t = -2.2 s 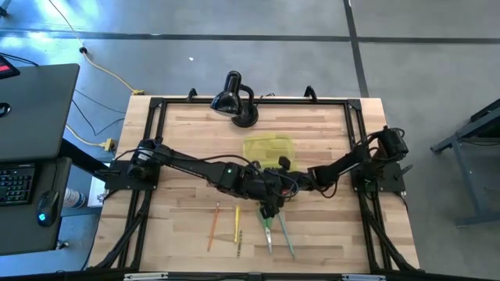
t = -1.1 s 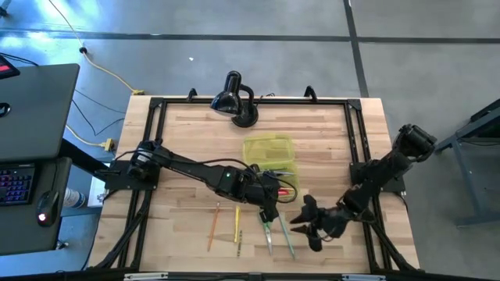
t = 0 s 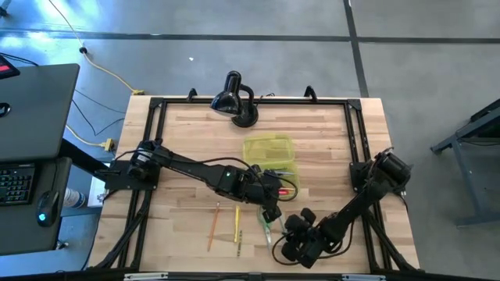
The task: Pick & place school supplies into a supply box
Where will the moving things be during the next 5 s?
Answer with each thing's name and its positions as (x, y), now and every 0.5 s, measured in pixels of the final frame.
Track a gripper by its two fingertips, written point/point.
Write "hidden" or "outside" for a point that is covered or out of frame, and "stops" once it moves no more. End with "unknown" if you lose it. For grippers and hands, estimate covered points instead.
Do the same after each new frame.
teal pen: (287, 235) (287, 235) (289, 235) (294, 234) (298, 233) (298, 234) (297, 234) (302, 228) hidden hidden (273, 180)
robot's left gripper: (275, 190)/(279, 197) (275, 190)/(279, 197) (275, 190)/(278, 197) (274, 190)/(278, 197) (274, 190)/(278, 197) (275, 189)/(279, 196) (276, 190)/(279, 196) (276, 190)/(279, 197) (272, 192)/(275, 199) (251, 178)/(255, 185) (241, 195)/(245, 203)
robot's right gripper: (283, 233)/(285, 228) (283, 224)/(286, 220) (287, 225)/(287, 220) (291, 227)/(292, 222) (289, 225)/(291, 220) (289, 225)/(292, 221) (286, 225)/(288, 222) (289, 223)/(290, 223) (288, 198)/(288, 198) (269, 180)/(269, 180) (264, 171)/(264, 171)

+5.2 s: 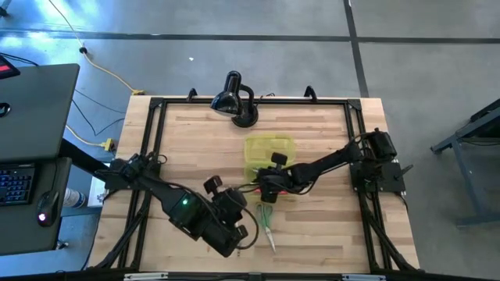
orange pencil: (213, 226) (213, 226) hidden (213, 226) (213, 226) (213, 226) (214, 226) (216, 225) (216, 222) (208, 213) (198, 204)
robot's left gripper: (241, 197)/(245, 205) (241, 197)/(246, 205) (229, 205)/(235, 212) (210, 215)/(217, 218) (210, 219)/(217, 221) (213, 217)/(219, 220) (216, 214)/(222, 217) (217, 209)/(223, 211) (222, 206)/(223, 207) (241, 197)/(241, 197) (241, 192)/(242, 192)
robot's right gripper: (264, 175)/(264, 174) (266, 177)/(267, 172) (286, 173)/(287, 166) (310, 160)/(313, 154) (309, 163)/(312, 157) (308, 164)/(311, 157) (308, 164)/(311, 158) (308, 165)/(311, 158) (308, 165)/(311, 158) (308, 163)/(311, 156) (310, 167)/(312, 161)

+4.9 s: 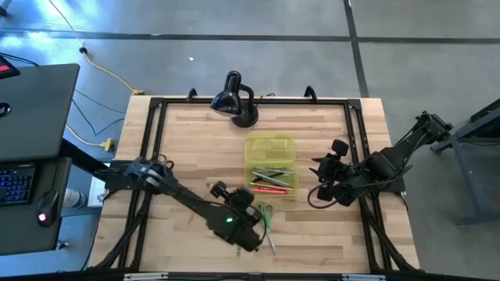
orange pencil: (198, 204) (198, 204) (198, 204) (198, 204) (198, 204) (198, 204) (198, 204) (199, 203) (200, 203) (202, 204) (227, 202)
robot's left gripper: (242, 191)/(243, 192) (206, 193)/(208, 195) (198, 189)/(206, 193) (205, 190)/(211, 196) (204, 187)/(209, 192) (203, 187)/(208, 192) (204, 186)/(209, 191) (208, 182)/(214, 187) (210, 184)/(212, 186) (213, 187)/(216, 189) (236, 187)/(238, 190)
robot's right gripper: (310, 167)/(312, 161) (309, 172)/(311, 167) (296, 178)/(297, 171) (296, 184)/(297, 177) stops

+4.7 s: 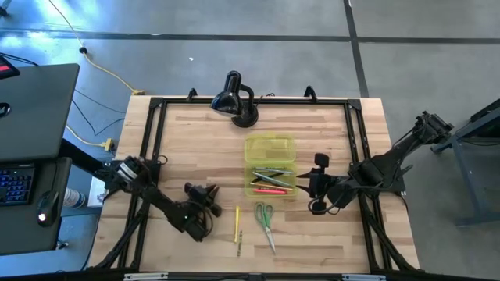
orange pencil: (202, 205) (240, 201) (261, 180) (269, 179) stops
robot's left gripper: (215, 186)/(218, 188) (254, 185)/(256, 189) (278, 169)/(279, 173) (285, 170)/(286, 174) (286, 171)/(287, 177) (282, 178)/(283, 185) (253, 216)/(258, 222) (238, 219)/(244, 224) stops
robot's right gripper: (296, 185)/(297, 179) (296, 186)/(296, 179) (296, 189)/(296, 182) (296, 189)/(296, 182) (296, 189)/(296, 182) (297, 189)/(297, 182) (297, 188)/(297, 182) (294, 204)/(294, 198) (277, 211)/(280, 206) (264, 224)/(266, 218) (267, 216)/(269, 211)

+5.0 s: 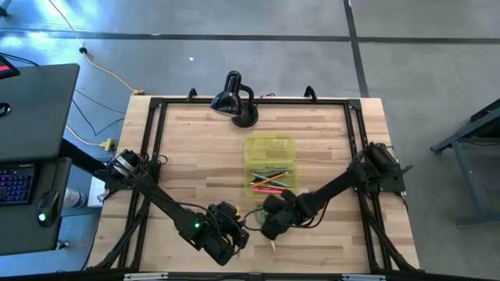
green-handled scissors: (266, 226) (272, 223) (281, 229) (288, 233) (288, 234) (288, 234) (288, 234) (287, 233) (284, 229) (280, 211) (276, 183)
robot's right gripper: (267, 216)/(269, 211) (272, 220)/(274, 215) (290, 228)/(291, 222) (294, 225)/(293, 219) (299, 231)/(295, 226) (299, 230)/(295, 225) (302, 228)/(298, 224) (297, 225)/(296, 224) (295, 224)/(295, 224) (285, 224)/(285, 223) (290, 176)/(290, 176)

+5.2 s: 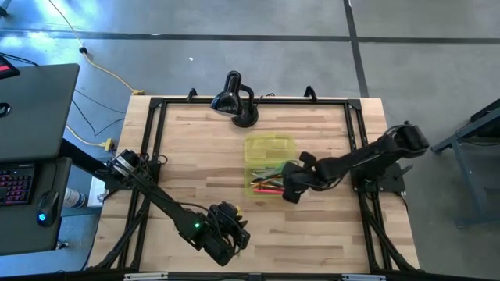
yellow pen: (237, 224) (237, 224) (237, 224) (237, 224) (237, 224) (237, 224) (237, 224) (237, 224) hidden (220, 211) (220, 211)
robot's left gripper: (242, 218)/(248, 222) (242, 217)/(248, 222) (244, 221)/(250, 226) (238, 235)/(244, 239) (232, 229)/(238, 232) (231, 218)/(238, 221) (227, 210)/(234, 213) (222, 198)/(228, 201) stops
robot's right gripper: (289, 176)/(289, 176) (285, 178)/(286, 177) (284, 181)/(286, 176) (281, 182)/(283, 177) (279, 187)/(281, 182) stops

